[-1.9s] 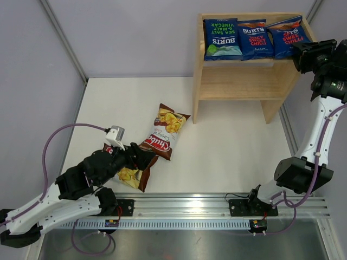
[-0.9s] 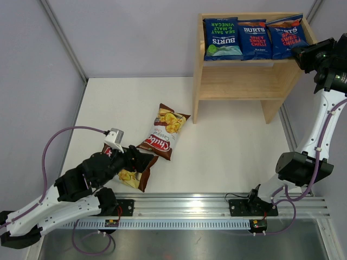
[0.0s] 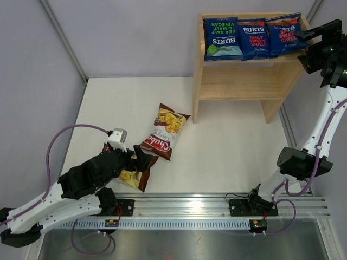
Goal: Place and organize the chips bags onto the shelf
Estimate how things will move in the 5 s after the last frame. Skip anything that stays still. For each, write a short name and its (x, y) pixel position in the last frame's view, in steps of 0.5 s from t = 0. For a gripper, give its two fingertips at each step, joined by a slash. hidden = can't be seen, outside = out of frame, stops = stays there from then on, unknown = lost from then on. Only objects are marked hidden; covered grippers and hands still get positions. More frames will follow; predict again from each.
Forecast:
brown cassava chips bag: (165, 132) (165, 132) (165, 132) (165, 131) (160, 131) (153, 125) (145, 119) (138, 116) (140, 117) (145, 118) (176, 125)
robot's left gripper: (134, 152)/(152, 155) (135, 136)/(153, 137) (148, 120)/(161, 116) (159, 120)/(170, 117) (162, 117)/(164, 117) (147, 113)/(148, 111) (128, 111)/(127, 109) (121, 112)/(119, 110) (124, 113)/(121, 111) (128, 117)/(122, 113) (129, 129)/(126, 118)
robot's right gripper: (296, 34)/(300, 56) (283, 66)/(291, 82) (233, 126)/(234, 131) (226, 142)/(229, 141) (225, 144)/(229, 144) (220, 143)/(222, 146) (164, 167)/(167, 155) (148, 145)/(157, 135) (144, 141)/(154, 130) (151, 135)/(154, 131) (178, 143)/(181, 140)

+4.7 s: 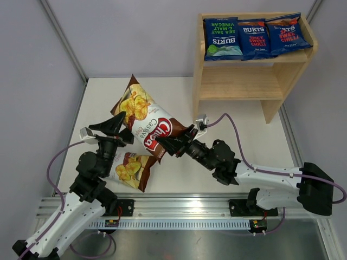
brown cassava chips bag: (147, 119) (199, 128) (226, 120) (236, 106) (248, 91) (257, 85) (258, 80) (261, 77) (265, 76) (267, 75) (268, 75)
robot's left gripper: (134, 122)/(124, 112) (122, 135)/(126, 124) (127, 136)/(141, 129) (131, 137)/(145, 133) (132, 139)/(146, 137) (132, 141)/(147, 140) (130, 143)/(145, 143) (127, 143)/(143, 144) stops
robot's right gripper: (157, 136)/(160, 133) (211, 146)/(213, 143) (225, 137)/(230, 138) (230, 114)/(235, 116) (243, 100)/(247, 104) (255, 95)/(256, 99) (257, 89)/(257, 97) (262, 86)/(261, 93) (265, 83)/(264, 92) (268, 83)/(267, 90) (269, 82)/(268, 90)

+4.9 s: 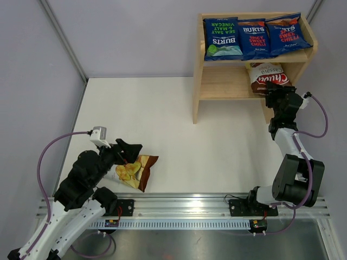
brown cassava chips bag: (125, 167) (125, 167) (125, 167) (126, 166) (127, 165) (137, 158) (151, 158) (173, 175) (181, 201) (179, 201) (180, 198)
robot's left gripper: (125, 145)/(141, 144) (125, 145)/(141, 144) (112, 147)/(130, 139) (100, 174)/(111, 157) (112, 177)/(120, 161) (125, 160)/(129, 153) (143, 150)/(146, 149) (181, 173)/(182, 175) (184, 195)/(184, 197) (182, 194)/(182, 196) (187, 190)/(186, 191)
robot's right gripper: (268, 82)/(268, 90) (270, 82)/(269, 97) (272, 90)/(273, 108) (245, 108)/(249, 120) (239, 112)/(243, 120) (238, 115)/(242, 123) (230, 128)/(233, 135) (210, 146)/(215, 147) (202, 168)/(205, 164) (201, 176)/(204, 173) (202, 186)/(202, 182)

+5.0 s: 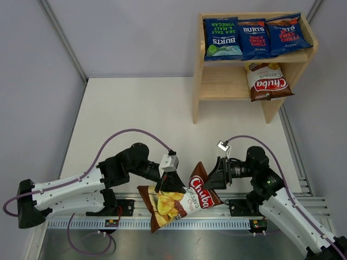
brown cassava chips bag: (180, 198) (182, 194) (185, 184) (201, 154) (241, 118) (242, 99) (233, 88) (223, 81) (218, 78) stops
robot's left gripper: (187, 190)/(186, 191) (191, 181)/(191, 182) (187, 153)/(190, 167) (133, 128)/(152, 126) (126, 134)/(146, 131) (127, 139)/(147, 139) (125, 143)/(145, 145) (122, 145)/(142, 147) stops
robot's right gripper: (202, 187)/(202, 183) (204, 188)/(202, 185) (201, 180)/(201, 179) (214, 153)/(215, 153) (252, 127)/(254, 129) (247, 106)/(249, 108) (234, 96)/(235, 98) (226, 87)/(226, 89) (217, 84)/(217, 89) (225, 81)/(226, 94) (230, 87)/(233, 98)

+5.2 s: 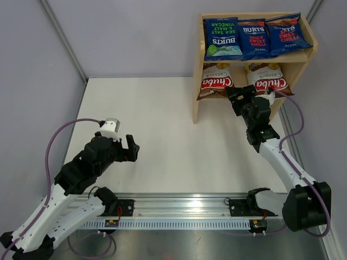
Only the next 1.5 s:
robot's left gripper: (118, 144)/(138, 146) (87, 142)/(107, 134) (100, 141)/(120, 138) (101, 140)/(120, 138)
robot's right gripper: (227, 88)/(232, 98) (242, 111)/(259, 117) (257, 143)/(280, 144) (257, 148)/(280, 149)

